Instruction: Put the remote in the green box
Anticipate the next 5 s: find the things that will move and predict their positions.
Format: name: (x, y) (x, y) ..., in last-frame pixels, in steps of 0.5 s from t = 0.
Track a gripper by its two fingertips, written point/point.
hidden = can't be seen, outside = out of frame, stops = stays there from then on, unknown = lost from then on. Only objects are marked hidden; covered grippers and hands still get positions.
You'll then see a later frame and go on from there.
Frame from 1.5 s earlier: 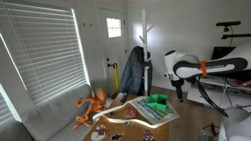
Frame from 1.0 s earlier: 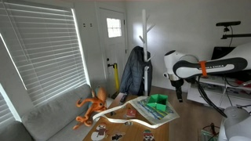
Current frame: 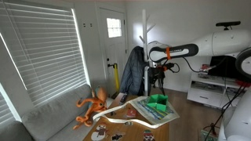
black remote control: (124, 98) (124, 98) (124, 98) (124, 98) (124, 98) (124, 98) (124, 98) (124, 98) (124, 97) (125, 97) (128, 93)
gripper: (162, 84)/(155, 88) (163, 84)/(155, 87) (148, 88)/(138, 89) (129, 89)/(120, 87) (126, 93)/(119, 90) (126, 94)/(119, 90) (132, 93)/(124, 91) (131, 95)/(123, 93) (128, 97)/(121, 96) (127, 97)/(124, 96) (130, 92)/(126, 91)

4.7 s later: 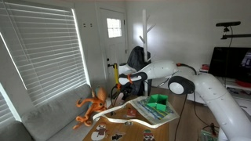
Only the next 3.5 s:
black remote control: (125, 97) (131, 90) (142, 92) (155, 96) (161, 98) (161, 99) stops
gripper: (128, 96)/(124, 95) (133, 90)/(129, 89) (146, 91)/(142, 90) (161, 94)/(157, 93) (164, 95)/(159, 94) (166, 95)/(162, 95) (166, 97)/(162, 96) (166, 98)/(161, 98)

